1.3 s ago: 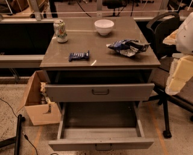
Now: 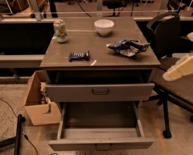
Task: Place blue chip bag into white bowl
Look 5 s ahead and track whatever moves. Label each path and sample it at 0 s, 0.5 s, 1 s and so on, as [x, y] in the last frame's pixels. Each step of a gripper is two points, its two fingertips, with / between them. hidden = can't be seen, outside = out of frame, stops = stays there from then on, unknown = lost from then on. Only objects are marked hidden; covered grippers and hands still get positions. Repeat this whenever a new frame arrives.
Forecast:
blue chip bag: [128, 47] [128, 47] [128, 47] [128, 47] [128, 47] [128, 47] [128, 47] [125, 47] [125, 38] [126, 22] [125, 8]
robot gripper: [165, 77]/[188, 36] [158, 66]/[184, 29] [151, 55]/[179, 22] [141, 51]/[168, 20] [131, 50]/[156, 21] [126, 54]/[149, 28] [124, 54]/[141, 34] [124, 51]/[133, 40] [126, 40]/[132, 32] [129, 23]/[135, 15] [128, 10]/[134, 2]

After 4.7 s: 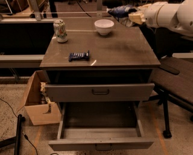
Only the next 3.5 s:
blue chip bag: [127, 16] [122, 8] [114, 5] [105, 8] [99, 12] [99, 14] [100, 17] [100, 19]
robot gripper: [130, 17]/[136, 8] [126, 9]/[131, 1] [118, 5]/[123, 0] [108, 8]/[113, 2] [101, 12]/[107, 5] [104, 15]/[116, 4] [107, 19]/[125, 3] [109, 21]/[131, 3]

